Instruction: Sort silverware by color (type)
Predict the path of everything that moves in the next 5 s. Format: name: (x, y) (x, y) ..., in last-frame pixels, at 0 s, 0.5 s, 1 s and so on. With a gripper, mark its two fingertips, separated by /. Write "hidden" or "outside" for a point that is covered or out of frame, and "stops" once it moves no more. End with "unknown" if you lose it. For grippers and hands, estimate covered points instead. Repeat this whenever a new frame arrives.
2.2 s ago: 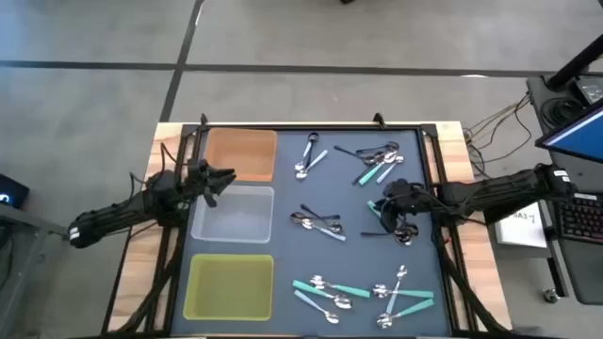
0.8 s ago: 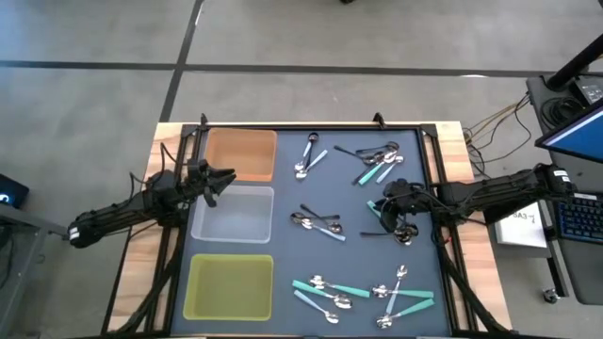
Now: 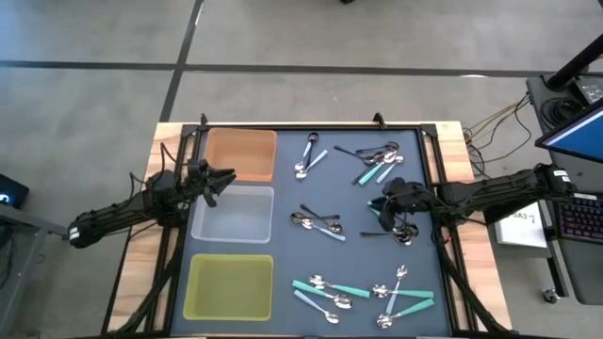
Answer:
light blue-handled spoon: (390, 169) (390, 169) (390, 169) (390, 169) (390, 169) (390, 169) hidden (390, 170) (388, 170) (370, 150) (321, 118)
robot's left gripper: (234, 171)/(236, 175) (234, 171)/(236, 175) (234, 171)/(236, 175) (234, 171)/(236, 175) (234, 171)/(235, 175) (225, 156)/(226, 159) (223, 153)/(223, 155) (219, 135)/(221, 138) (193, 117)/(198, 120) (157, 116)/(163, 118) (176, 121)/(181, 122)
robot's right gripper: (369, 206)/(370, 203) (362, 201)/(363, 199) (356, 195)/(357, 193) (362, 190)/(365, 187) (361, 190)/(368, 186) (362, 184)/(368, 182) (382, 173)/(388, 174) (381, 177)/(387, 179) (385, 182)/(388, 183) (374, 171)/(376, 171) (323, 127)/(324, 127)

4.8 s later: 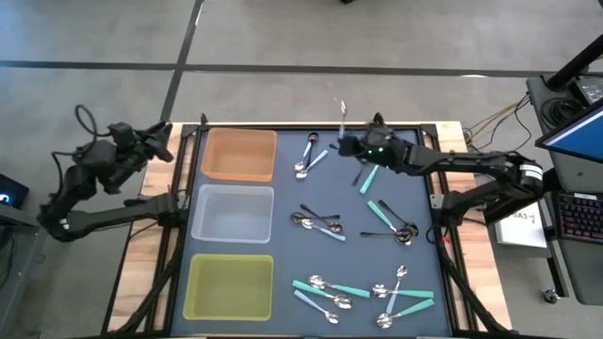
light blue-handled spoon: (343, 121) (288, 115) (256, 130) (251, 152) (253, 163) stops
robot's right gripper: (336, 138)/(337, 138) (288, 134)/(289, 133) (257, 148)/(258, 147) (260, 158)/(263, 154) (304, 169)/(306, 161) (316, 160)/(316, 153) (318, 162)/(317, 156) (315, 166)/(313, 161) (311, 169)/(309, 163) (314, 171)/(312, 166) (316, 172)/(316, 171)

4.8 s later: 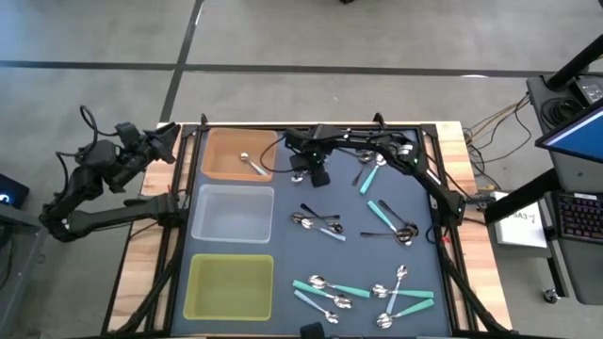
light blue-handled spoon: (310, 171) (316, 176) (267, 153) (250, 158) (232, 158) stops
green-handled spoon: (373, 174) (373, 174) (373, 174) (373, 174) (373, 174) (373, 174) (373, 174) (372, 174) (372, 174) (348, 167) (308, 154)
robot's left gripper: (177, 124)/(181, 125) (178, 126)/(182, 127) (178, 126)/(182, 127) (179, 128)/(183, 129) (181, 131)/(186, 133) (183, 132)/(187, 134) (185, 129)/(189, 130) (184, 124)/(189, 126) (184, 124)/(189, 126) (186, 125)/(191, 128) (197, 129)/(201, 131)
robot's right gripper: (315, 172)/(314, 169) (317, 176)/(316, 176) (259, 153)/(259, 152) (249, 148)/(249, 146) (253, 143)/(256, 137) (318, 148)/(322, 144) (358, 170)/(365, 169) (366, 178)/(373, 179) (370, 180)/(373, 181) (367, 173)/(369, 173) (305, 170)/(306, 169)

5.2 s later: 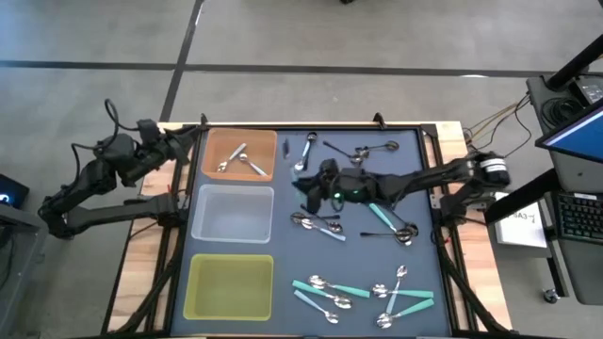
green-handled spoon: (293, 169) (251, 192) (236, 199) (242, 223) stops
robot's left gripper: (198, 126)/(201, 128) (199, 132)/(201, 133) (201, 138)/(202, 140) (210, 155)/(212, 159) (240, 169)/(242, 174) (279, 181)/(280, 186) (304, 203)/(305, 209) (309, 225)/(308, 231) (323, 229)/(321, 236) (316, 229)/(315, 233) (313, 228)/(313, 228)
robot's right gripper: (292, 183)/(293, 182) (256, 203)/(257, 201) (242, 209)/(244, 205) (275, 198)/(281, 190) (318, 197)/(324, 189) (351, 201)/(358, 194) (366, 200)/(371, 194) stops

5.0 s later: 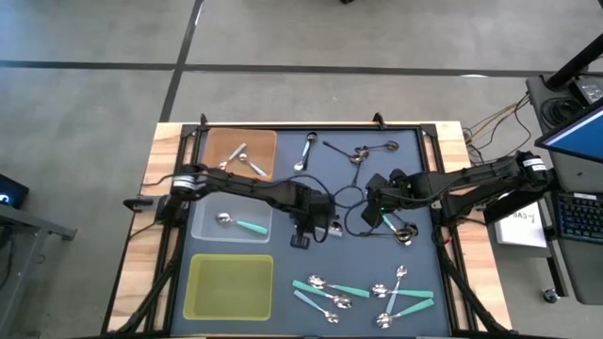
light blue-handled spoon: (319, 228) (305, 201) hidden (236, 156) stops
black spoon: (321, 218) (321, 218) (321, 218) (321, 218) (321, 218) (321, 218) (323, 218) (323, 218) (324, 216) (326, 210) (327, 205)
robot's left gripper: (313, 228)/(313, 228) (290, 183)/(290, 183) (244, 151)/(244, 151) (242, 152)/(244, 155) (277, 184)/(278, 188) (308, 200)/(309, 205) (314, 207)/(313, 212) (313, 213)/(312, 217) (313, 213)/(312, 218) (312, 216)/(312, 216) (319, 208)/(319, 208)
robot's right gripper: (369, 201)/(374, 195) (369, 198)/(374, 192) (369, 189)/(375, 184) (366, 187)/(373, 182) (366, 190)/(373, 185) stops

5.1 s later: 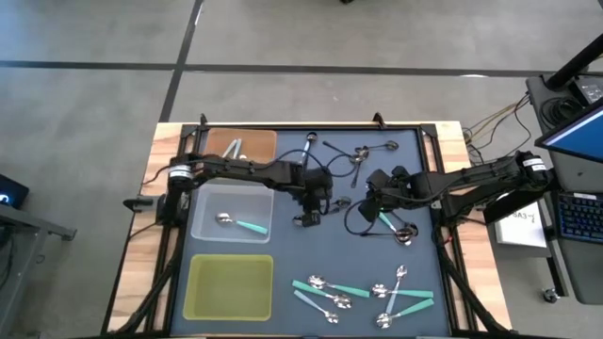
black spoon: (328, 204) (328, 204) (328, 204) (328, 204) (328, 204) (328, 204) (328, 204) (328, 204) (325, 202) (305, 216) (274, 242)
robot's left gripper: (319, 208)/(319, 208) (321, 210)/(321, 210) (318, 213)/(318, 213) (318, 215)/(318, 215) (319, 213)/(319, 213) (320, 211)/(320, 211) (321, 199)/(323, 206) (327, 200)/(328, 206) (324, 203)/(324, 206) (320, 196)/(320, 196) (287, 215)/(287, 215)

